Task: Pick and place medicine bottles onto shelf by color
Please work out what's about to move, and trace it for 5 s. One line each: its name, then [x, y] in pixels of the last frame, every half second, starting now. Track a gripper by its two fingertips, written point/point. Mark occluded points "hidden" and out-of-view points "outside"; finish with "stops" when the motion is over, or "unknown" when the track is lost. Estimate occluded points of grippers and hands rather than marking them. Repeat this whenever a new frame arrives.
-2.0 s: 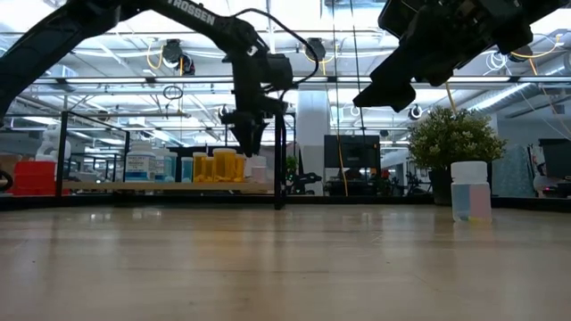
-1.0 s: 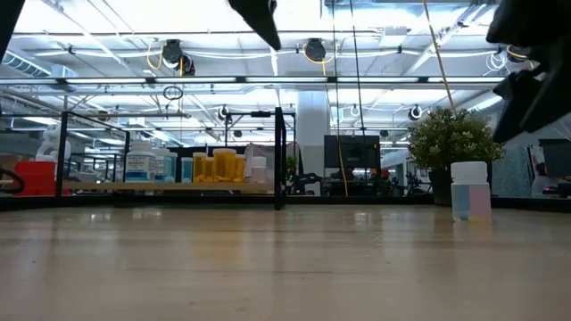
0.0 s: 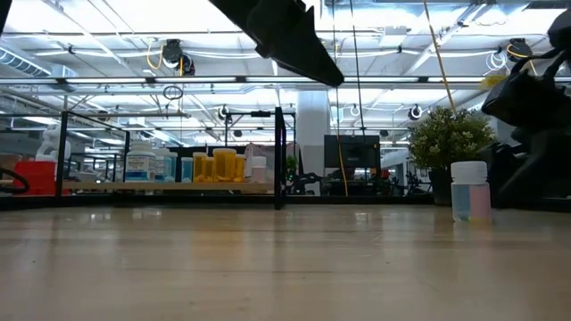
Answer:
white bottle with pastel label: [471, 192] [460, 187] [409, 152] [367, 122] [351, 114] [348, 113] [347, 113] [347, 113] [347, 114] [311, 110] [269, 86]
robot's left gripper: [338, 84]/[341, 82] [347, 72]/[352, 68] [348, 62]/[355, 52] [341, 72]/[348, 58] [339, 85]/[345, 76] [347, 97]/[351, 94] [350, 102]/[354, 99] [350, 102]/[352, 99] [346, 105]/[348, 103] [324, 104]/[324, 102] [281, 80]/[279, 77]
robot's right gripper: [492, 205]/[467, 205] [463, 213]/[450, 214] [414, 183]/[405, 185] [357, 137]/[354, 142] [346, 137]/[346, 141] [340, 131]/[341, 136] [341, 132]/[341, 136] [341, 132]/[341, 136] [342, 133]/[342, 137] [348, 137]/[349, 146] [369, 137]/[360, 146]

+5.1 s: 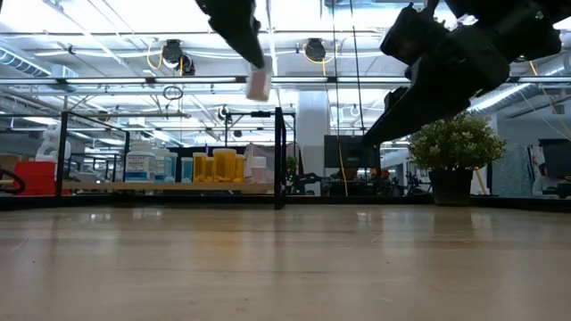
white bottle with pastel label: [260, 78] [255, 104] [252, 133] [256, 161] [255, 165] stops
robot's left gripper: [270, 72]/[268, 69] [255, 95]/[253, 95] [255, 124]/[254, 125] [259, 154]/[257, 157] [257, 155]/[255, 158] [258, 154]/[257, 157] [258, 161]/[256, 167] [259, 158]/[256, 165] [260, 136]/[257, 144] [225, 63]/[224, 60] [194, 41]/[191, 37]
robot's right gripper: [373, 137]/[362, 146] [376, 122]/[363, 133] [373, 111]/[360, 124] [372, 109]/[359, 123] [372, 109]/[359, 123] [372, 109]/[359, 123] [372, 105]/[359, 119] [372, 101]/[359, 117] [372, 100]/[358, 115] [372, 47]/[361, 61] [384, 45]/[382, 47]

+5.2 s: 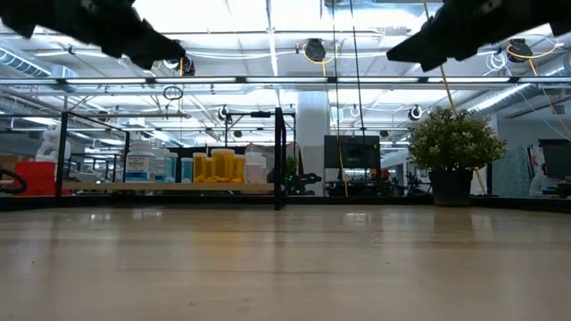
robot's left gripper: [186, 51]/[183, 49] [169, 94]/[169, 94] [163, 105]/[163, 105] [155, 93]/[155, 93] [154, 97]/[154, 97] [155, 96]/[154, 95] [144, 82]/[142, 81] [129, 63]/[127, 61] [128, 71]/[126, 70] [134, 78]/[132, 77] [134, 78]/[132, 77]
robot's right gripper: [387, 55]/[386, 55] [416, 88]/[416, 88] [436, 88]/[436, 88] [451, 71]/[451, 71] [452, 76]/[452, 76] [441, 87]/[441, 87] stops

